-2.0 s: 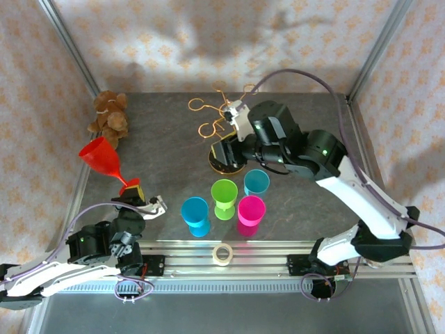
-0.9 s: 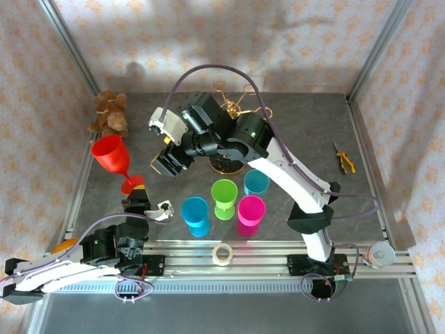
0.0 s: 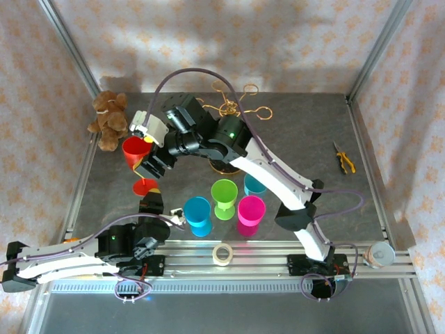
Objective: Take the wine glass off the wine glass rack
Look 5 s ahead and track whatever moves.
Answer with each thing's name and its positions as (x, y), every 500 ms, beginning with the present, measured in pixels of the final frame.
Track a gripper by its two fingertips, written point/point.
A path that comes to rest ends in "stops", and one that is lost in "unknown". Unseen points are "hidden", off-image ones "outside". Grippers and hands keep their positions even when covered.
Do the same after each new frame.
red plastic wine glass: (139, 161) (139, 162) (138, 162) (139, 161) (143, 161) (147, 161) (150, 160) (154, 160) (155, 160) (155, 159) (157, 155)
robot's left gripper: (156, 189)/(156, 189) (156, 189)/(156, 189) (156, 189)/(156, 189) (155, 189)/(155, 189) (155, 188)/(155, 188) (155, 188)/(155, 188) (155, 188)/(155, 188) (155, 188)/(155, 188) (155, 184)/(155, 189) (154, 178)/(154, 191) (152, 176)/(153, 191)
robot's right gripper: (136, 168)/(146, 142) (128, 170)/(136, 145) (126, 170)/(134, 146) (129, 166)/(133, 152) (140, 167)/(142, 157) (147, 167)/(148, 161) (152, 173)/(153, 167) (154, 174)/(154, 174) (154, 174)/(154, 174) (154, 174)/(154, 174) (155, 169)/(155, 169)

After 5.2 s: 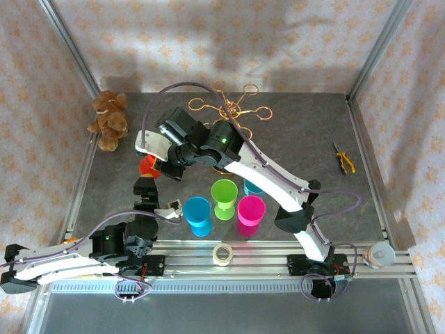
red plastic wine glass: (159, 153) (167, 155) (175, 156) (181, 163) (183, 172) (183, 176) (184, 180) stops
robot's left gripper: (150, 175)/(152, 190) (145, 173)/(150, 189) (136, 170)/(145, 186) (134, 171)/(142, 187) (127, 168)/(137, 184) (121, 166)/(134, 182) (120, 165)/(133, 181) (120, 165)/(133, 181) (121, 165)/(134, 181) (121, 163)/(136, 179) (126, 157)/(146, 174)
robot's right gripper: (157, 165)/(157, 165) (165, 160)/(165, 160) (174, 163)/(174, 163) (177, 170)/(177, 170) (178, 176)/(178, 176) (179, 180)/(179, 180) (179, 182)/(179, 182) (178, 185)/(179, 183) (171, 182)/(177, 174) (171, 169)/(178, 161) (201, 170)/(210, 160)

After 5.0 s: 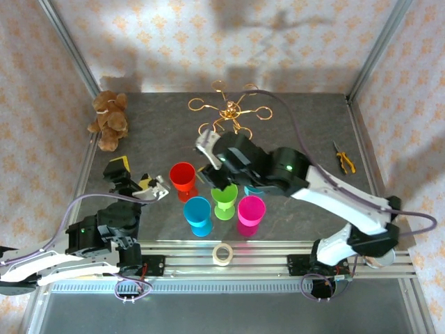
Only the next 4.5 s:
robot's left gripper: (126, 157)/(146, 174) (119, 145)/(153, 160) (120, 149)/(154, 152) (117, 160)/(148, 156) (120, 159)/(148, 153) (123, 151)/(150, 147) (127, 155)/(152, 152) (133, 155)/(157, 153) stops
robot's right gripper: (202, 170)/(211, 160) (261, 159)/(285, 152) (290, 159)/(317, 161) (300, 155)/(327, 163) (310, 149)/(335, 160) (309, 146)/(333, 155) (314, 148)/(337, 158) (303, 147)/(325, 153) (302, 156)/(325, 163) (302, 154)/(325, 160)

